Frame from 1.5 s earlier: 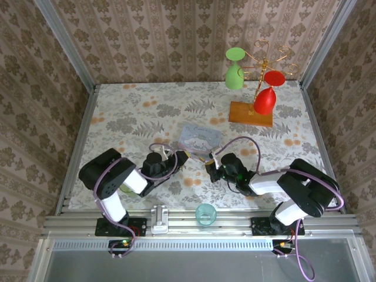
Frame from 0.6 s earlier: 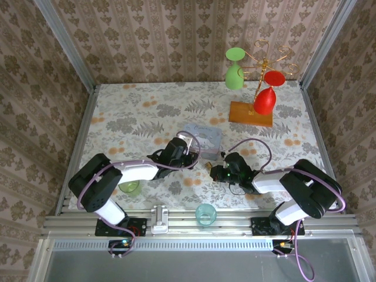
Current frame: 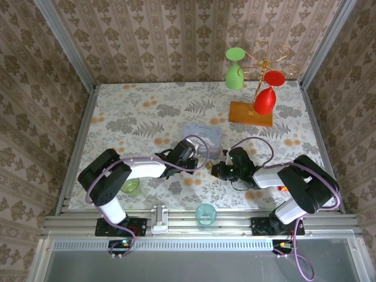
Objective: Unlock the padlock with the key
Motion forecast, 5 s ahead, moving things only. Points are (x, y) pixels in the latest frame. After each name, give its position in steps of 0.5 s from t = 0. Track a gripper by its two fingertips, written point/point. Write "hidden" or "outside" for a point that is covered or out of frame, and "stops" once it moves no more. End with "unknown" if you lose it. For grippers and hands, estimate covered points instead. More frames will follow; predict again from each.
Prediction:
light blue tin box: (202, 140) (201, 140) (200, 140) (200, 140) (203, 139) (207, 139) (209, 138) (209, 138) (211, 138) stops
small brass padlock: (209, 165) (206, 163) (203, 161) (202, 161) (207, 164) (211, 166) (211, 164) (210, 163) hidden hidden (228, 146)
robot's left gripper: (193, 161)/(195, 162) (187, 145)/(189, 146) (178, 139)/(182, 140) (175, 129)/(179, 130) (178, 131)/(182, 133) (178, 136)/(182, 137) (210, 134)/(214, 138) (207, 135)/(209, 137) (208, 136)/(209, 137) stops
robot's right gripper: (211, 171)/(211, 171) (209, 168)/(214, 170) (206, 163)/(214, 163) (201, 163)/(208, 162) (204, 162)/(206, 161) (209, 162)/(211, 162) (210, 160)/(212, 161) (209, 157)/(210, 158) (217, 150)/(219, 151) (225, 145)/(227, 146) (227, 145)/(229, 146)

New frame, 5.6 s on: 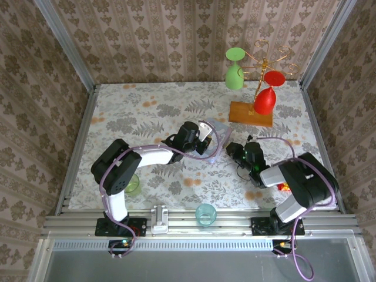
light blue tin box: (212, 140) (214, 140) (214, 140) (208, 137) (203, 134) (197, 131) (191, 128) (182, 122) (160, 118) (152, 120) (152, 120)
small brass padlock: (229, 149) (232, 149) (232, 148) (233, 151) (234, 153) (234, 155) stops
robot's left gripper: (208, 138)/(209, 138) (208, 137)/(208, 138) (208, 137)/(208, 137) (208, 137)/(208, 137) (198, 133)/(198, 133) (180, 124)/(183, 125) (179, 131)/(196, 142) (169, 131)/(185, 141) (150, 126)/(168, 132) (148, 130)/(166, 134) (129, 119)/(151, 120)
robot's right gripper: (229, 144)/(230, 146) (233, 146)/(234, 147) (233, 144)/(234, 145) (240, 139)/(241, 141) (233, 149)/(234, 150) (228, 153)/(229, 154) (229, 155)/(232, 158) (232, 157)/(237, 159) (229, 157)/(237, 158) (225, 151)/(233, 151) (231, 137)/(252, 138)

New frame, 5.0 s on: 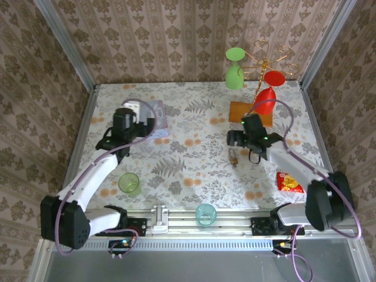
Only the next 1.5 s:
robot's left gripper: (128, 119)/(150, 120) (107, 138)/(128, 136) (112, 135)/(132, 134) (112, 134)/(132, 133)
robot's right gripper: (232, 137)/(253, 138) (256, 138)/(277, 140) (253, 133)/(274, 134) (254, 130)/(274, 132)

